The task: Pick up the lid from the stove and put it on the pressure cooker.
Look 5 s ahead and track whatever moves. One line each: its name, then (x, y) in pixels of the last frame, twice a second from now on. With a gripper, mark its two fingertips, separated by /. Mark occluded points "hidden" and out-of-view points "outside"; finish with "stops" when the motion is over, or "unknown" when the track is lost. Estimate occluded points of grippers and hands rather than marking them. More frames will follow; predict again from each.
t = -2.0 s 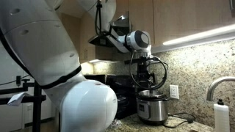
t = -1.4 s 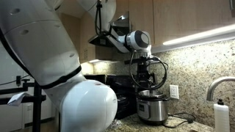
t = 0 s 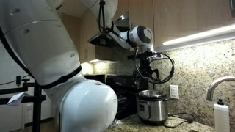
gripper: (154, 90)/(139, 89) (154, 89)/(139, 89) (153, 90)/(138, 89) (142, 90)/(129, 88) (135, 89)/(125, 87) (129, 93)/(119, 91) (129, 93)/(119, 91) (126, 93)/(117, 89) (124, 92)/(117, 88) (123, 93)/(116, 89) (122, 96)/(115, 91)

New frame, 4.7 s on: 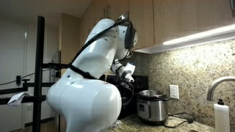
gripper: (123, 95)/(116, 90) (120, 96)/(113, 91) (120, 97)/(113, 92) (119, 97)/(115, 94) (117, 96)/(115, 94) (116, 95)/(114, 94) (114, 95)/(112, 94) (115, 93)/(113, 92) (115, 88)/(113, 87) (119, 93)/(115, 91) (117, 96)/(111, 91)

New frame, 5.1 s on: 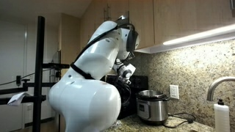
gripper: (117, 96)/(110, 91) (116, 97)/(110, 92) (114, 97)/(108, 92) (112, 96)/(110, 94) (112, 96)/(111, 94) (112, 95)/(111, 94) (111, 94)/(109, 93) (113, 89)/(112, 88) (114, 87)/(113, 86) (112, 94)/(110, 90) (114, 96)/(110, 89)

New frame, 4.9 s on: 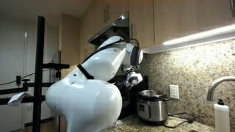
gripper: (113, 96)/(109, 89) (115, 96)/(111, 90) (114, 98)/(109, 91) (112, 98)/(107, 91) (111, 98)/(107, 91) (108, 98)/(106, 94) (107, 97)/(106, 96) (108, 96)/(107, 95) (108, 95)/(108, 95) (108, 94)/(107, 94) (107, 92)/(107, 92)

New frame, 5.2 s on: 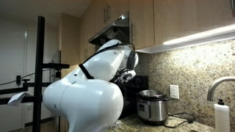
black and steel pressure cooker lid: (116, 98) (115, 95) (115, 93) (116, 91) (116, 90) (119, 88) (122, 87) (125, 86) (126, 87) (127, 88) (134, 85)
gripper: (108, 91)/(107, 91) (109, 89)/(108, 88) (109, 86)/(108, 86) (110, 84)/(109, 84) (111, 83)/(110, 82) (114, 81)/(113, 80) (119, 79)/(118, 79) (122, 77)/(121, 77) (123, 81)/(122, 80) (123, 82)/(122, 82) (134, 77)/(133, 76)

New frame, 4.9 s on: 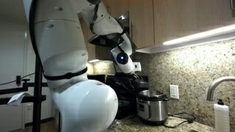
black and steel pressure cooker lid: (133, 85) (138, 83) (140, 81) (143, 81) (146, 82) (150, 85) (161, 87) (179, 88) (176, 92) (163, 89) (160, 85)
gripper: (132, 77)/(132, 77) (140, 76)/(139, 75) (141, 72)/(140, 71) (143, 71)/(143, 70) (147, 71)/(147, 69) (147, 74)/(147, 73) (160, 72)/(159, 71) (177, 74)/(177, 72) (173, 81)/(172, 80) (161, 78)/(161, 77) (161, 74)/(160, 73)

